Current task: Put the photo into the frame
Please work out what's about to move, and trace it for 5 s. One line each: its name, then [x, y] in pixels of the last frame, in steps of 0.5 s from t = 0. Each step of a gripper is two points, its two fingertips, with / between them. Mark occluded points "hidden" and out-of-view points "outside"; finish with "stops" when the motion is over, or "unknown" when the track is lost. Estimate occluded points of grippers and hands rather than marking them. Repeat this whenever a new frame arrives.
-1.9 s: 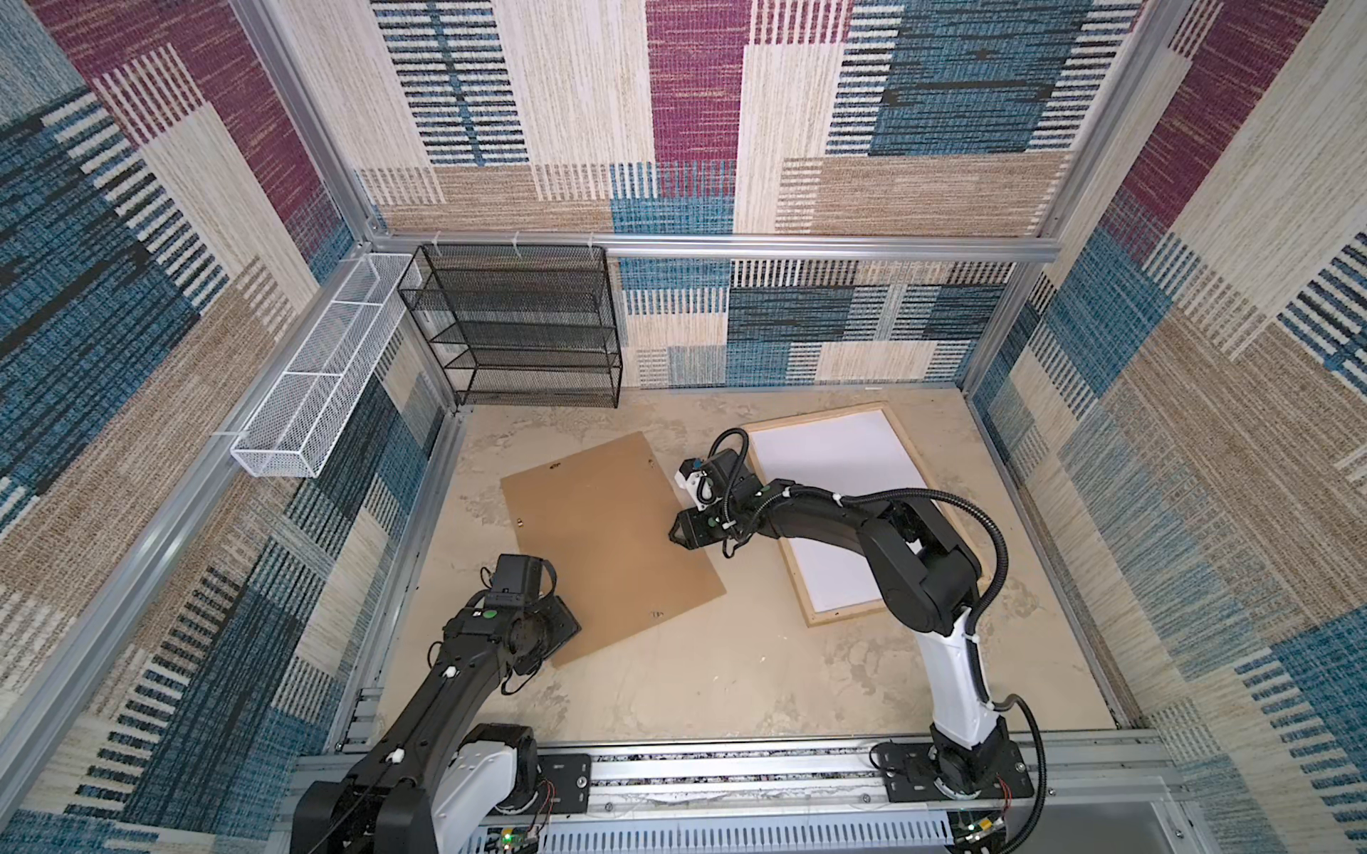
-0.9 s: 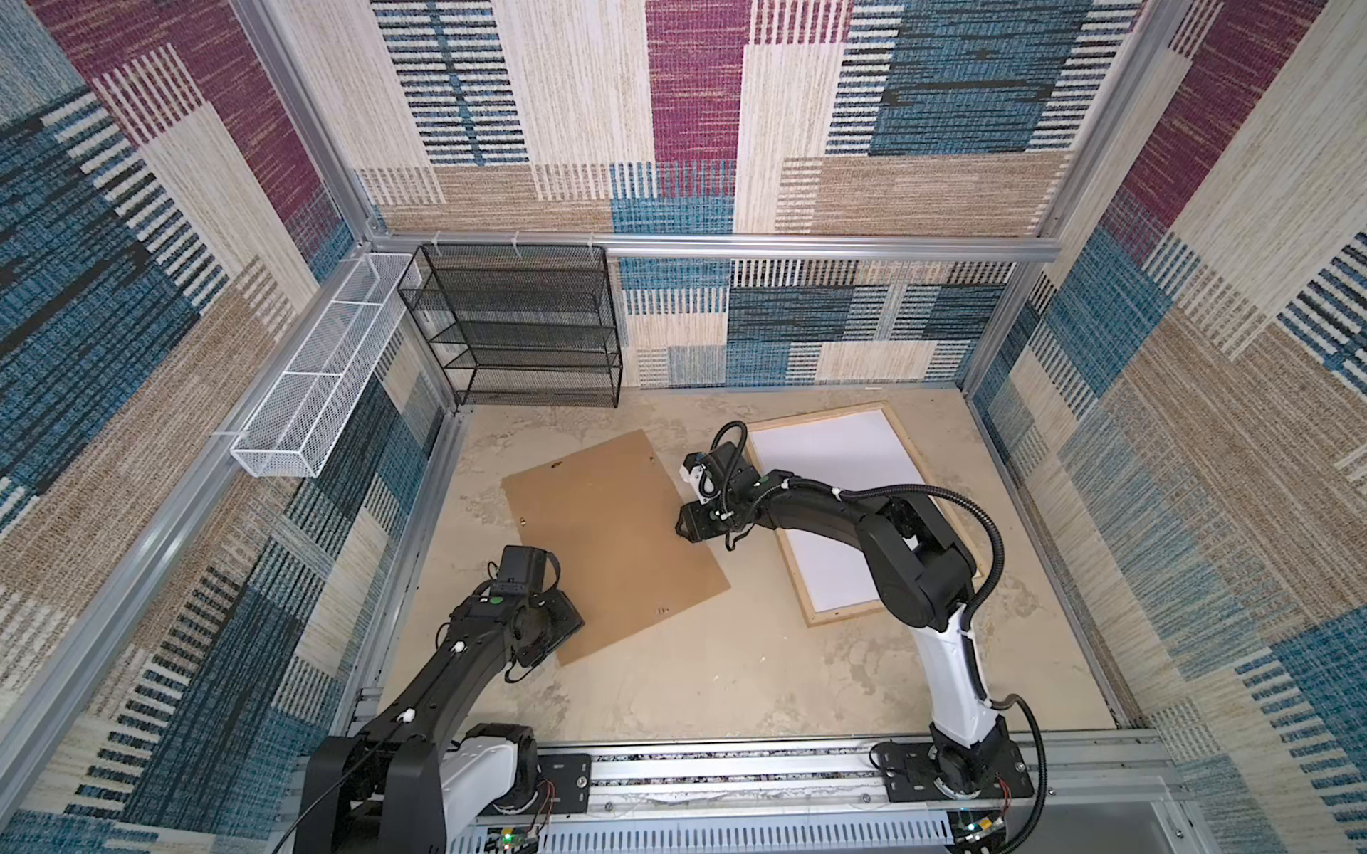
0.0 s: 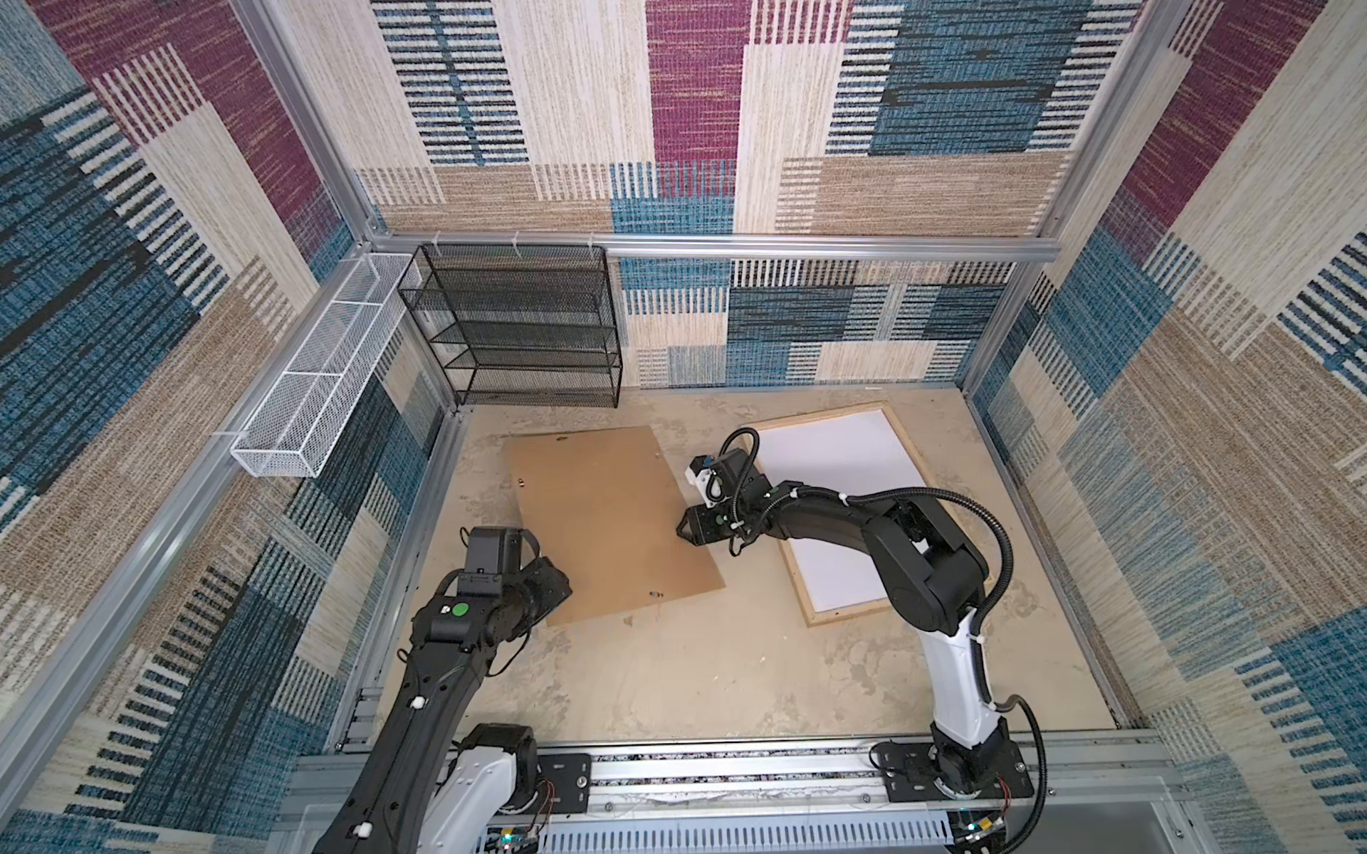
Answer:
brown backing board: [607, 515] [611, 497] [614, 491] [617, 488] [621, 486] [625, 485] [625, 489] [624, 495] [619, 510] [650, 492] [681, 473]
robot's left gripper: [542, 600]/[567, 578] [540, 563]/[565, 543] [546, 548]/[565, 533] [557, 535]/[577, 521] [563, 526]/[576, 517] [568, 525]/[577, 518] [575, 522]/[577, 522] [568, 533]/[569, 532] [566, 552]/[567, 551] [575, 544]/[576, 543] [587, 523]/[588, 522]
robot's right gripper: [676, 534]/[695, 529] [675, 536]/[693, 532] [669, 539]/[686, 535] [673, 538]/[690, 534] [679, 537]/[695, 535] [680, 538]/[695, 536] [678, 539]/[693, 537] [700, 490]/[715, 488] [774, 448]/[794, 449] [855, 438]/[884, 443] [915, 444]/[946, 454]

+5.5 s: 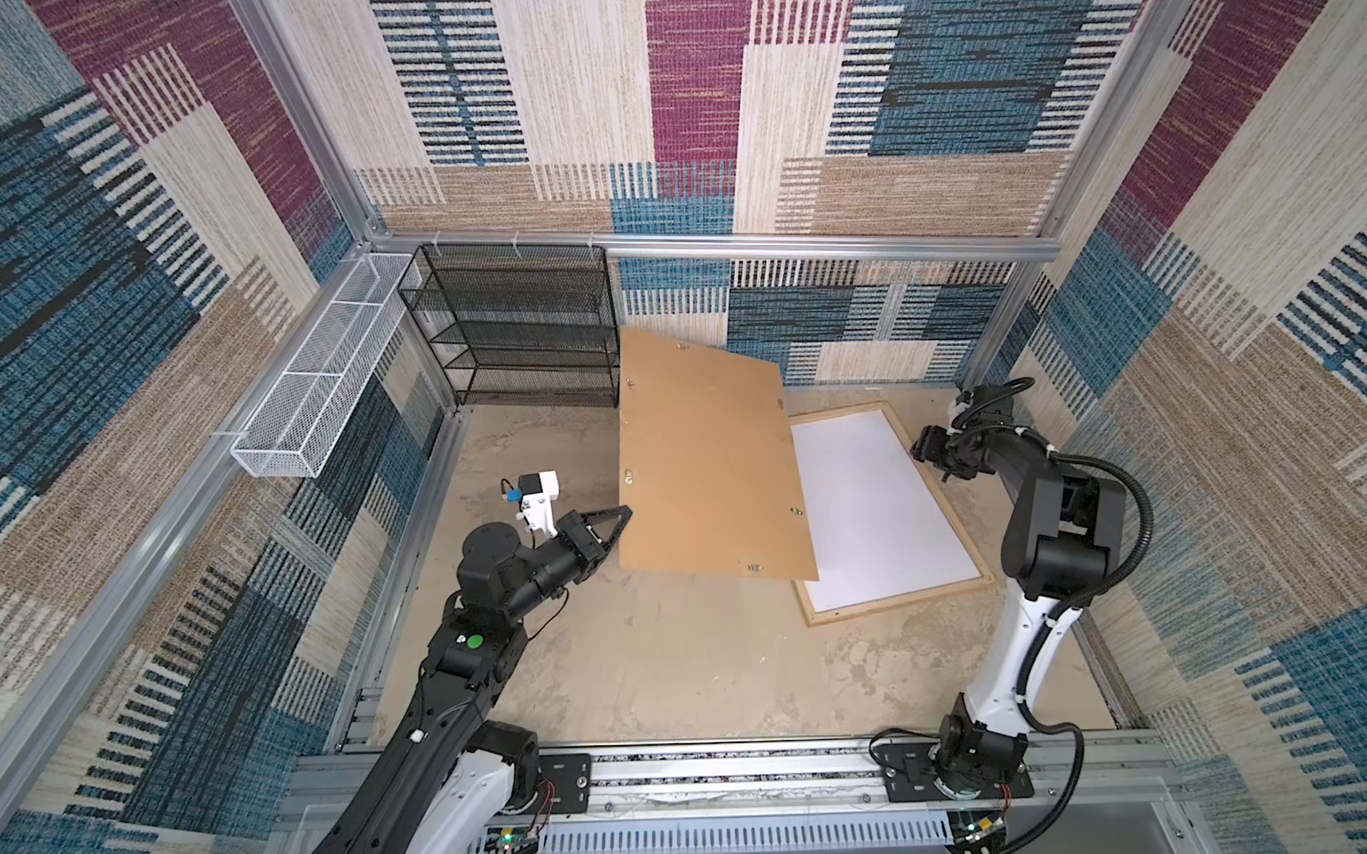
brown backing board: [711, 455] [731, 474] [737, 472] [737, 470] [722, 486] [711, 501] [723, 507] [734, 512] [742, 512] [754, 511] [758, 512]
wooden picture frame: [857, 506] [846, 508] [824, 517] [780, 532] [775, 534] [771, 536] [769, 536] stops
robot's left gripper: [627, 510]/[627, 509] [656, 517]/[657, 517] [665, 515]/[666, 514] [667, 514]/[668, 513] [663, 540]/[664, 539] [655, 554]/[656, 553] [667, 560]/[668, 559] [677, 564]/[677, 563] [685, 564]/[685, 563] [701, 557]/[702, 556] [700, 556]/[709, 545]
robot's right gripper: [912, 449]/[940, 461] [895, 457]/[918, 468] [886, 485]/[906, 498] [845, 505]/[862, 517] [836, 506]/[852, 519] [834, 513]/[850, 525] stops

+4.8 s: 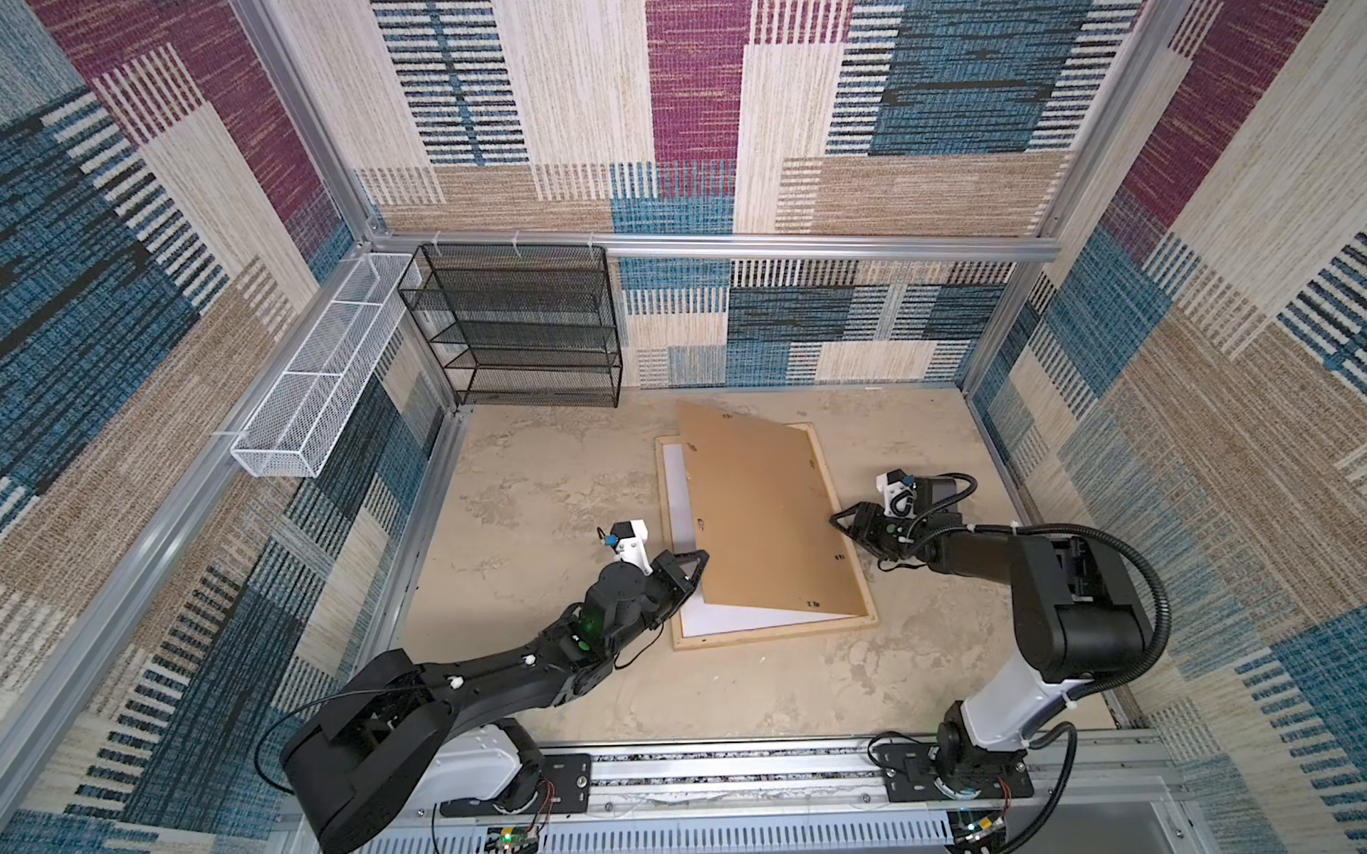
brown backing board: [763, 510] [754, 518] [756, 534] [756, 534] [756, 534] [756, 534] [755, 538] [754, 541] [752, 555] stops
robot's left gripper: [705, 555]/[706, 554] [685, 567]/[698, 550] [661, 572]/[679, 554] [639, 571]/[664, 561] [648, 579]/[668, 572] [654, 562]/[669, 557] [657, 529]/[668, 525] [657, 529]/[665, 527] [652, 545]/[660, 543] stops
robot's right gripper: [830, 520]/[846, 532] [827, 522]/[842, 534] [828, 520]/[843, 533] [834, 498]/[851, 510] [813, 487]/[829, 495] [771, 487]/[785, 493] [753, 488]/[766, 493] [744, 491]/[758, 495] [699, 494]/[709, 496] [674, 498]/[679, 499] [667, 502]/[670, 503]

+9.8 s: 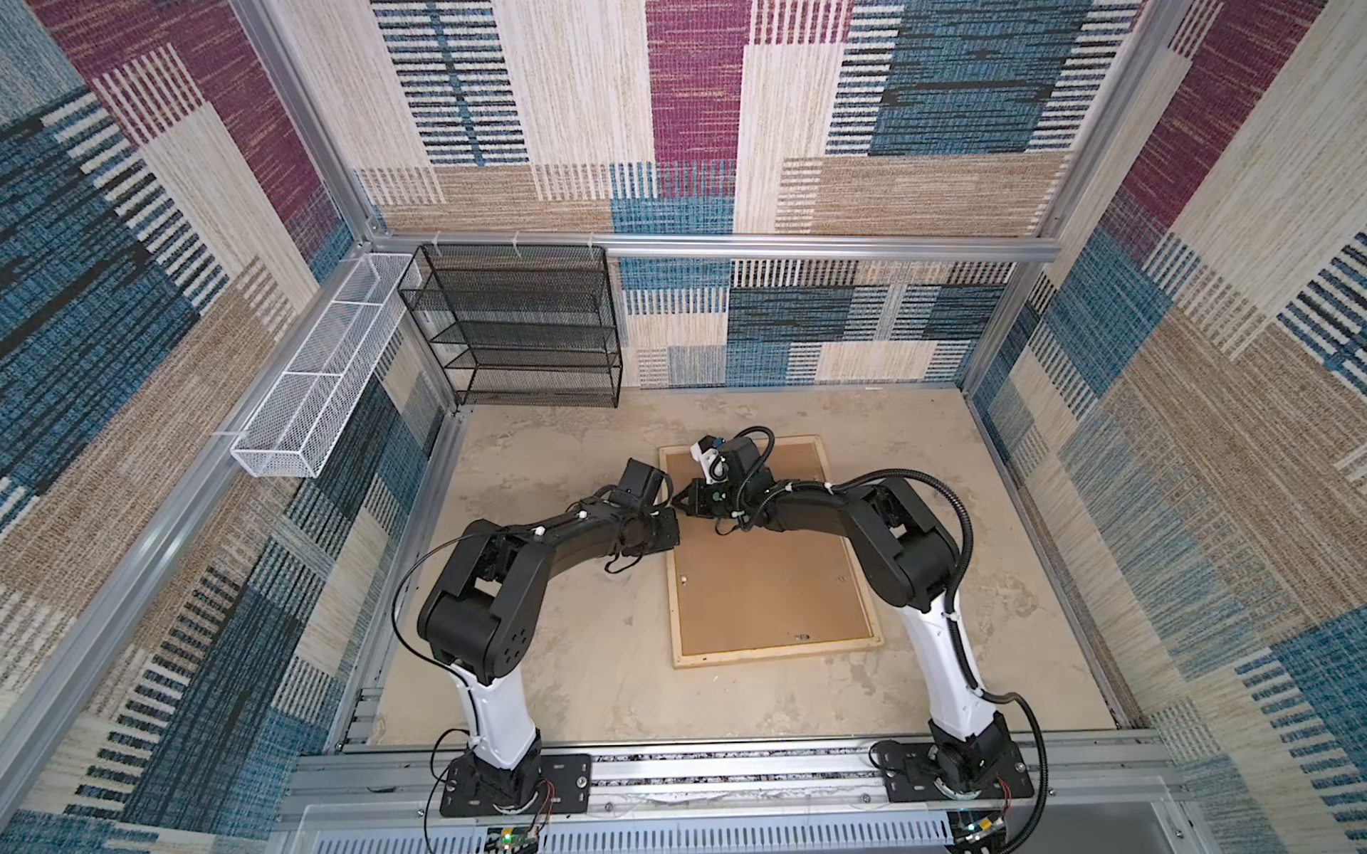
robot's left gripper: [667, 539]/[675, 537] [667, 539]/[675, 537] [668, 539]/[676, 538] [668, 540]/[676, 538] [668, 540]/[676, 538] [669, 537]/[676, 535] [668, 536]/[677, 534] [663, 522]/[678, 519] [657, 589]/[671, 587] [664, 595]/[676, 594] [678, 577]/[682, 577]
robot's right gripper: [674, 503]/[674, 503] [682, 508]/[682, 508] [677, 503]/[678, 503] [676, 500]/[677, 500] [678, 502]/[679, 502] [675, 499]/[675, 499] [680, 499]/[683, 499] [687, 499]/[697, 500] [710, 528]/[711, 528] [704, 566]/[705, 566] [700, 565]/[700, 565]

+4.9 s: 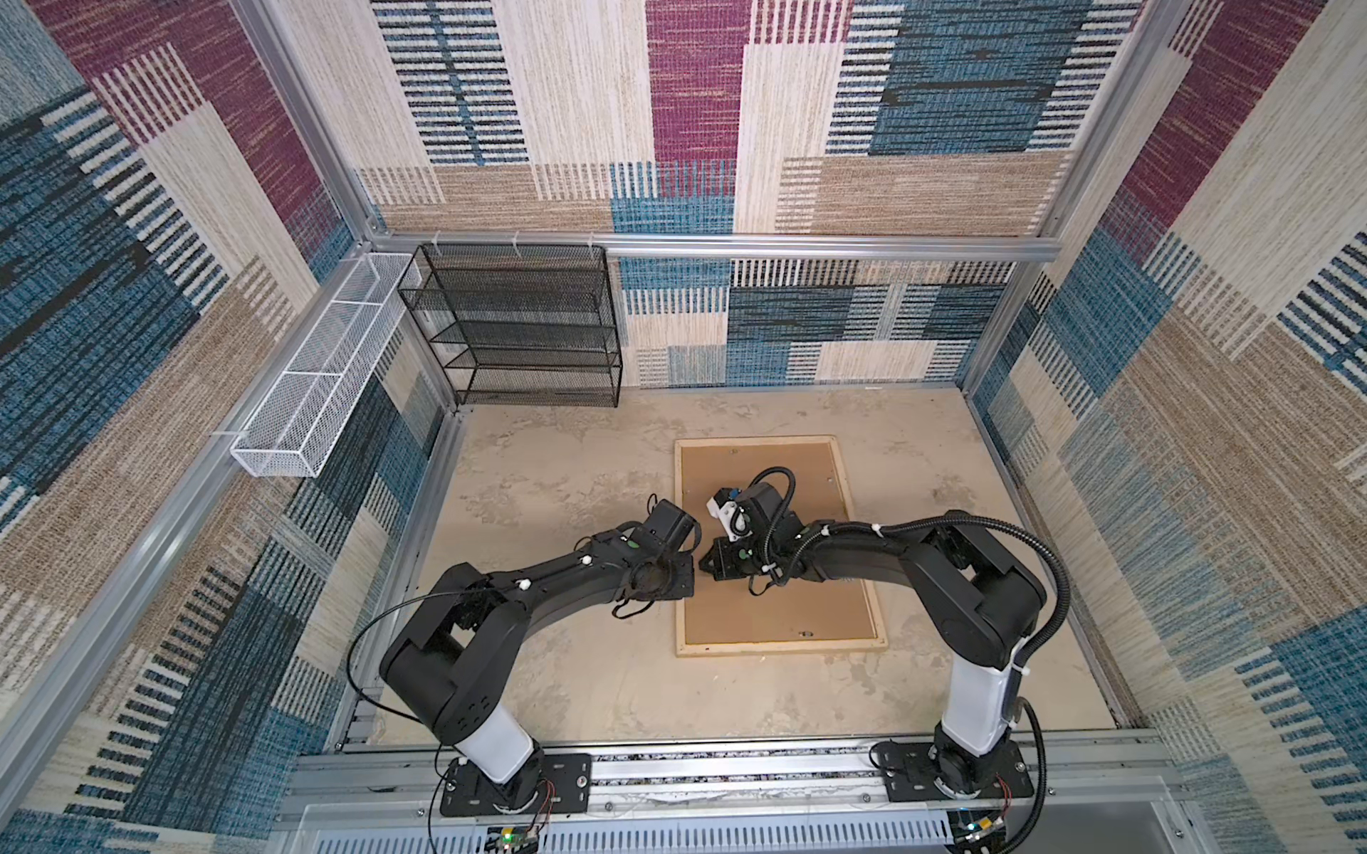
robot's left gripper: [675, 585]/[680, 585] [676, 551]/[688, 550] [680, 564]/[691, 565] [685, 566]/[691, 566] [685, 566]/[691, 566] [681, 566]/[688, 567] [677, 543]/[683, 544] [667, 538]/[685, 541] [677, 613]/[693, 612] [685, 613]/[699, 611] [670, 596]/[684, 593]
robot's right gripper: [700, 567]/[701, 567] [706, 547]/[707, 547] [711, 540]/[711, 540] [700, 540]/[701, 540] [696, 542]/[696, 542] [710, 539]/[710, 539] [741, 514]/[742, 514] [761, 463]/[782, 465] [789, 402]/[820, 402] [793, 418]/[821, 419] [817, 436]/[846, 439]

